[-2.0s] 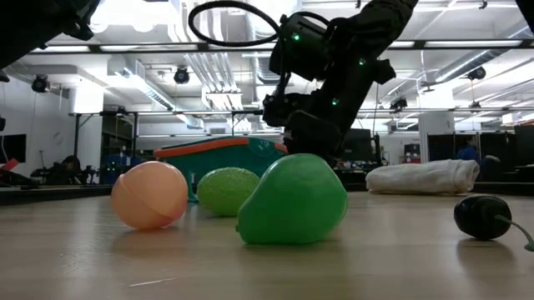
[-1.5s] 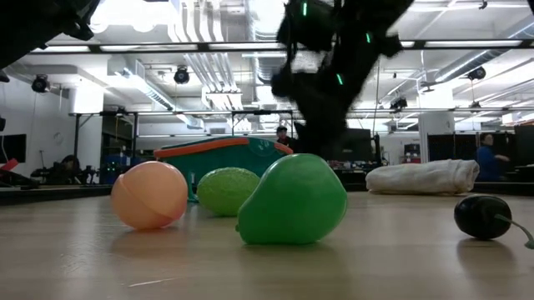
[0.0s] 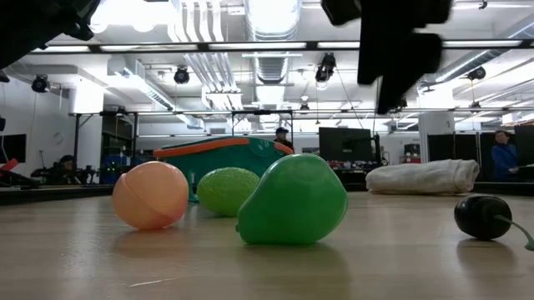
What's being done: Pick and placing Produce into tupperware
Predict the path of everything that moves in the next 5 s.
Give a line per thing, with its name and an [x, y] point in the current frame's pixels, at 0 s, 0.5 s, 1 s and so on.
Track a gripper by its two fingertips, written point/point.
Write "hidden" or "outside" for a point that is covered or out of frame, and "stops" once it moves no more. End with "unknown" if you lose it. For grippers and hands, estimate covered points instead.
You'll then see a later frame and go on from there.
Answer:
dark toy cherry with stem: [483, 217] [483, 217] [465, 220] [472, 219] [399, 187] [294, 131] [247, 112] hidden hidden hidden hidden
robot's right gripper: [363, 88]/[378, 113] [432, 182]/[501, 210] [455, 232]/[513, 246] [443, 239]/[475, 243] [439, 237]/[456, 239] [274, 138]/[283, 138] [244, 148]/[251, 150] [225, 73]/[240, 97] [238, 77]/[230, 91] [235, 152]/[219, 153] [237, 195]/[220, 188]

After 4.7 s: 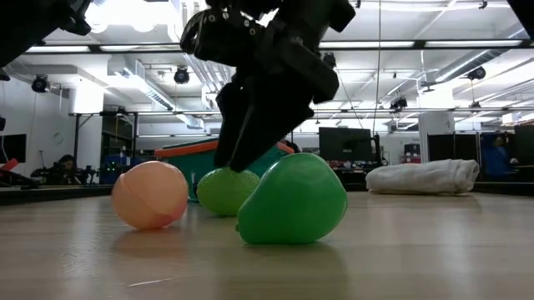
textured green toy lime: [229, 192] [246, 190] [243, 190] [241, 188] [241, 185] stops
green toy pear: [294, 201] [294, 201] [294, 201] [294, 201] [294, 201] [294, 201] [294, 201] [294, 201] [294, 201] [265, 142] [234, 100]
robot's right gripper: [234, 167]/[217, 164] [249, 202]/[231, 194] [251, 205]/[239, 199] [235, 158]/[228, 156] [234, 125]/[238, 126] [228, 101]/[235, 106] [295, 1]/[276, 42] [273, 113]/[272, 144] [306, 224]/[292, 217] [274, 143]/[270, 146] [219, 88]/[223, 88]

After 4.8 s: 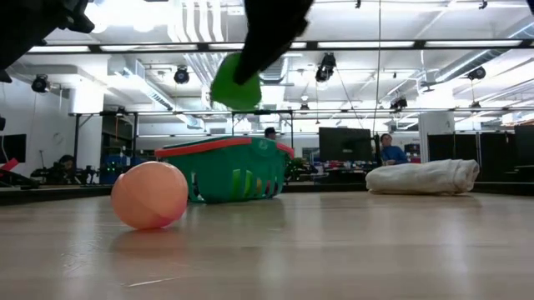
green toy pear: [236, 83] [231, 127] hidden hidden hidden hidden hidden hidden hidden hidden hidden
orange toy peach: [149, 195] [149, 195] [149, 195] [149, 195] [149, 195] [149, 195] [149, 195] [152, 182] [181, 112] [224, 98] hidden
robot's right gripper: [239, 82]/[241, 84] [230, 122]/[235, 125] [244, 56]/[256, 85] [120, 16]/[173, 53] [97, 130]/[156, 133] [108, 172]/[161, 166] [107, 226]/[159, 208] [122, 224]/[155, 212] [161, 166]/[181, 160] [211, 106]/[221, 108] [218, 72]/[226, 91]

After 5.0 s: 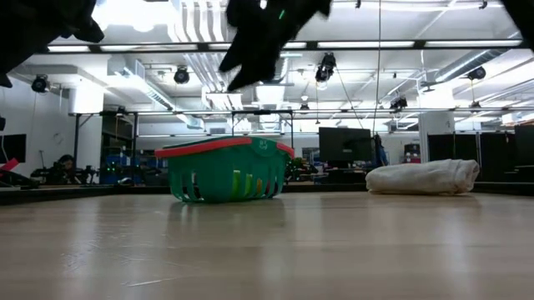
robot's left gripper: outside [117, 21]/[117, 21] [125, 36]/[125, 36] [126, 40]/[126, 40] [131, 52]/[131, 52] [130, 61]/[130, 61] [127, 71]/[127, 71] [128, 75]/[128, 75] stops
robot's right gripper: [218, 72]/[226, 91] outside [332, 57]/[332, 57] [400, 65]/[400, 65] [413, 38]/[413, 38] [406, 73]/[406, 73] [411, 97]/[411, 97] [411, 101]/[410, 101] stops

